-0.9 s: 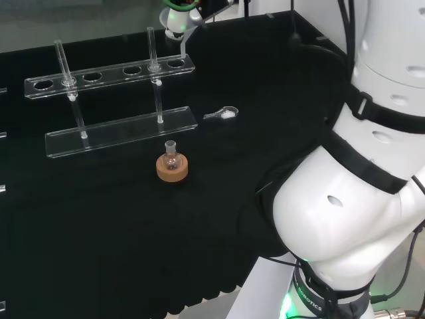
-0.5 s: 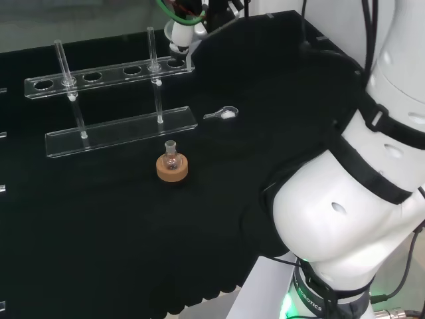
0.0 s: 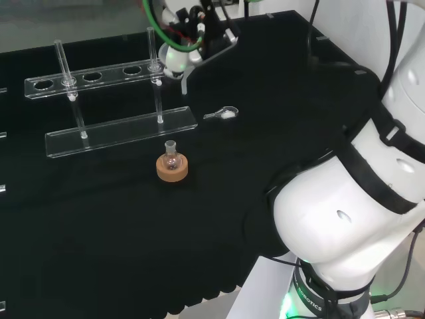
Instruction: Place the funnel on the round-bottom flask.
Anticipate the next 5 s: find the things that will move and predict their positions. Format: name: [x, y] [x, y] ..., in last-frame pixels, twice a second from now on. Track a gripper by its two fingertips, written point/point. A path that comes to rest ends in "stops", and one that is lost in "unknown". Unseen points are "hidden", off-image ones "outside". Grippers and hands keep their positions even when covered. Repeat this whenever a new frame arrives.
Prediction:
translucent plastic funnel: [179, 64] [170, 84] [162, 104] [162, 109] [164, 113] [167, 116] [167, 118] [167, 124] [167, 129] [167, 131] [167, 133]
robot gripper: [173, 74]/[190, 60] [165, 94]/[181, 80] [156, 114]/[173, 100] [156, 119]/[172, 106] [159, 122]/[175, 108] [161, 125]/[177, 111] [161, 127]/[177, 113] [161, 131]/[177, 118] [160, 135]/[176, 122] [160, 138]/[176, 124] [160, 139]/[176, 126]

